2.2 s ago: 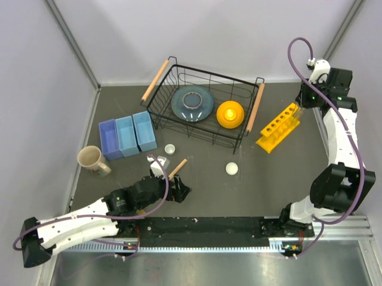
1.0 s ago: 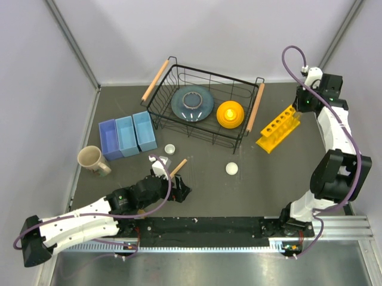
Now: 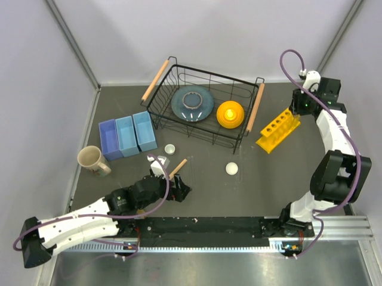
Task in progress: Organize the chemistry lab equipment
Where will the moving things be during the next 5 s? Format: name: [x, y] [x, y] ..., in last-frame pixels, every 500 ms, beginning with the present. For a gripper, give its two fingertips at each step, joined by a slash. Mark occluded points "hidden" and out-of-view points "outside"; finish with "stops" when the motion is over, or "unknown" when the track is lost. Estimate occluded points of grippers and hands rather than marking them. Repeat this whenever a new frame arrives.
clear glass test tube 2: [241, 164] [241, 164] [241, 164] [241, 164] hidden hidden hidden hidden hidden hidden [254, 163]
robot's left gripper: [174, 183]/[190, 188] [173, 182]/[189, 185] [171, 179]/[186, 180] stops
robot's right gripper: [291, 108]/[297, 107] [283, 107]/[302, 99] [249, 149]/[259, 142] [240, 173]/[250, 162] [236, 179]/[247, 165] [237, 180]/[246, 168] [236, 177]/[245, 167] [240, 177]/[247, 168] [246, 175]/[252, 168] [254, 175]/[258, 170] [257, 173]/[260, 170]

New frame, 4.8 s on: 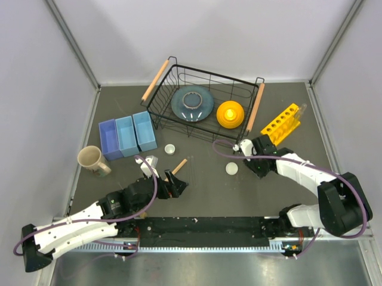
clear glass test tube 2: [253, 163] [254, 163] [255, 163] [251, 163] [243, 164] [229, 158] [223, 159] [223, 161] [223, 166] [226, 171] [229, 173]
robot's left gripper: [172, 184]/[187, 183] [172, 184]/[187, 183] [175, 184]/[189, 183] [190, 181]/[202, 180] [198, 179]/[209, 175] [213, 169]/[222, 164] [226, 162]/[231, 160] [230, 162]/[231, 162] [225, 176]/[226, 177] [233, 183]/[235, 185] [234, 184]/[236, 185]
robot's right gripper: [257, 173]/[260, 170] [259, 173]/[261, 171] [263, 175]/[265, 173] [263, 177]/[265, 175] [259, 176]/[261, 174] [243, 171]/[244, 169] [236, 173]/[237, 171] [235, 175]/[238, 170] [237, 180]/[238, 161] [228, 175]/[228, 163] [228, 171]/[229, 167]

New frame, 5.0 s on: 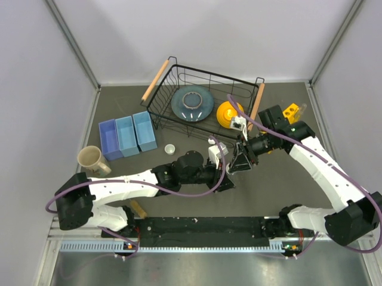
clear glass test tube 2: [230, 173] [240, 169] [266, 158] [286, 133] [294, 119] stops
robot's left gripper: [234, 184]/[236, 185] [230, 180]/[236, 185] [192, 168]/[204, 175] [176, 177]/[189, 181] [174, 178]/[187, 182] [174, 178]/[187, 182] [174, 178]/[187, 182] [173, 178]/[187, 181] [173, 179]/[187, 182] [172, 183]/[188, 185] [171, 183]/[187, 182]
robot's right gripper: [229, 171]/[229, 167] [231, 169]/[232, 167] [263, 148]/[265, 147] [290, 115]/[292, 114] [294, 104]/[296, 103] [293, 105]/[295, 104] [289, 111]/[292, 110] [287, 115]/[290, 114] [285, 113]/[295, 109] [273, 126]/[292, 116] [259, 148]/[273, 141]

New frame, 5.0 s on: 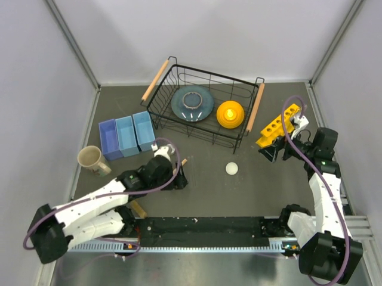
clear glass test tube 3: [193, 171] [193, 171] [193, 171] [193, 171] [193, 171] [195, 171] [197, 170] [201, 170] [203, 170] [209, 173] [219, 176]
robot's left gripper: [171, 183]/[187, 182] [184, 178]/[188, 178] [186, 180]/[189, 181] [189, 179]/[193, 180] [193, 176]/[200, 177] [194, 177]/[201, 178] [194, 178]/[201, 179] [200, 178]/[206, 179] [204, 180]/[206, 180] [204, 185]/[206, 186] [216, 185]/[218, 187]
robot's right gripper: [259, 149]/[273, 141] [259, 148]/[273, 140] [260, 148]/[273, 140] [260, 149]/[274, 140] [260, 149]/[273, 141] [260, 149]/[273, 141] [260, 149]/[273, 141] [260, 150]/[273, 141] [259, 150]/[273, 141] [256, 154]/[268, 144] [255, 156]/[263, 146]

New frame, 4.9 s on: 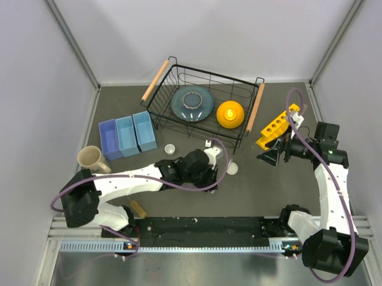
clear glass test tube 3: [217, 176] [234, 168] [242, 166] [243, 166] [246, 163] [261, 152] [286, 133] [289, 124] stops
robot's left gripper: [215, 186]/[217, 187] [230, 178]/[231, 180] [235, 178]/[237, 179] [236, 176]/[238, 178] [232, 171]/[241, 180] [197, 159]/[213, 168] [172, 174]/[188, 177] [170, 178]/[185, 179] stops
robot's right gripper: [256, 155]/[265, 145] [248, 153]/[253, 149] [246, 155]/[249, 154] [246, 155]/[247, 154] [246, 154]/[247, 154] [266, 140]/[267, 139] [285, 121]/[287, 121] [289, 116]/[291, 116] [289, 113]/[291, 113] [287, 116]/[289, 116] [284, 121]/[286, 121]

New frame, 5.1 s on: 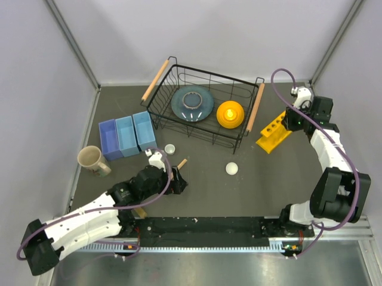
clear glass test tube 4: [190, 171] [190, 171] [190, 171] [190, 171] [190, 171] [194, 176] [223, 170] [244, 166] [245, 166] [255, 161] [275, 150]
robot's left gripper: [170, 182]/[187, 183] [174, 182]/[190, 182] [179, 178]/[194, 178] [184, 180]/[194, 180] [189, 180]/[191, 181] [194, 185]/[196, 185] [221, 185]/[222, 186] [236, 180]/[237, 182] [237, 180]/[238, 182] [209, 169]/[225, 181] [175, 178]/[193, 183]
robot's right gripper: [283, 122]/[286, 121] [281, 122]/[291, 119] [268, 140]/[279, 134] [263, 146]/[272, 140] [262, 146]/[271, 140] [263, 147]/[272, 137] [253, 160]/[259, 150] [248, 158]/[251, 154] [246, 158]/[246, 158] [255, 153]/[256, 152] [276, 134]/[278, 133]

